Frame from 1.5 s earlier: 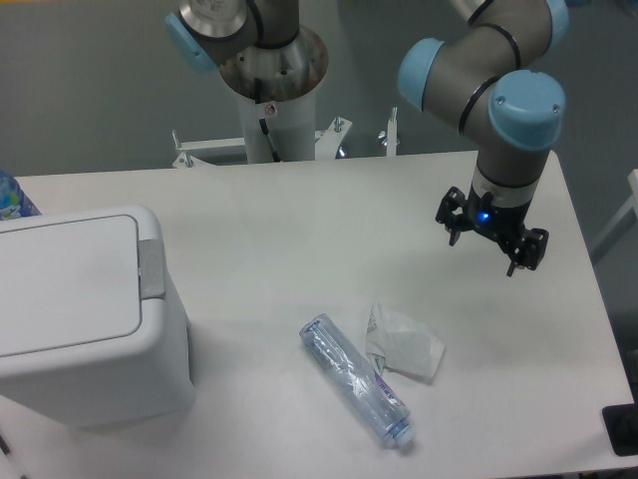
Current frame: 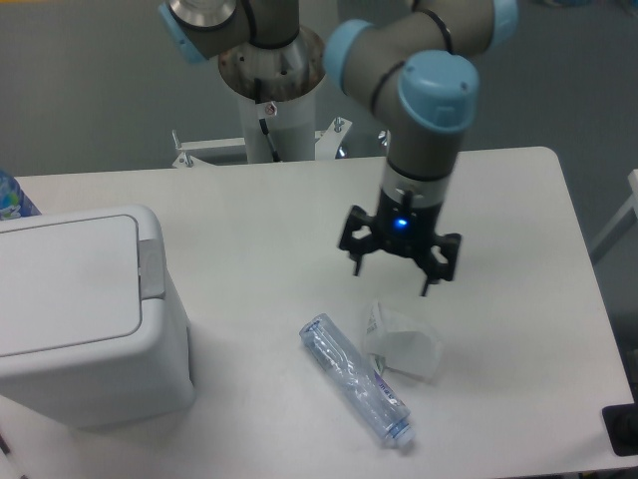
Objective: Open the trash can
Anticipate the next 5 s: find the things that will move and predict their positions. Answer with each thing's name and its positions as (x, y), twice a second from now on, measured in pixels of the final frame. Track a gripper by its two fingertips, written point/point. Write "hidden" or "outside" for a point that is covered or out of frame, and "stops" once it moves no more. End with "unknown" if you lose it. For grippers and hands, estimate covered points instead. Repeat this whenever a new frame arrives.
gripper: (422, 288)/(360, 270) (333, 275)/(268, 254) (314, 275)/(246, 256) (287, 261)/(213, 242) (262, 262)/(188, 245) (232, 258)/(158, 240) (224, 259)/(151, 242) (230, 270)/(156, 253) (232, 276)/(159, 260) (234, 282)/(162, 266) (233, 285)/(162, 269)

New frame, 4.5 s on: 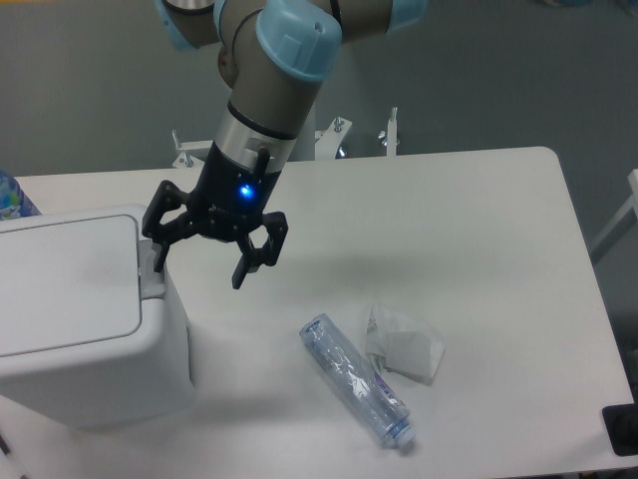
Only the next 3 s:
gripper: (234, 282)/(162, 266) (233, 285)/(162, 269) (234, 287)/(163, 271) (234, 288)/(163, 273) (235, 289)/(163, 274) (281, 297)/(207, 289) (414, 296)/(346, 287)

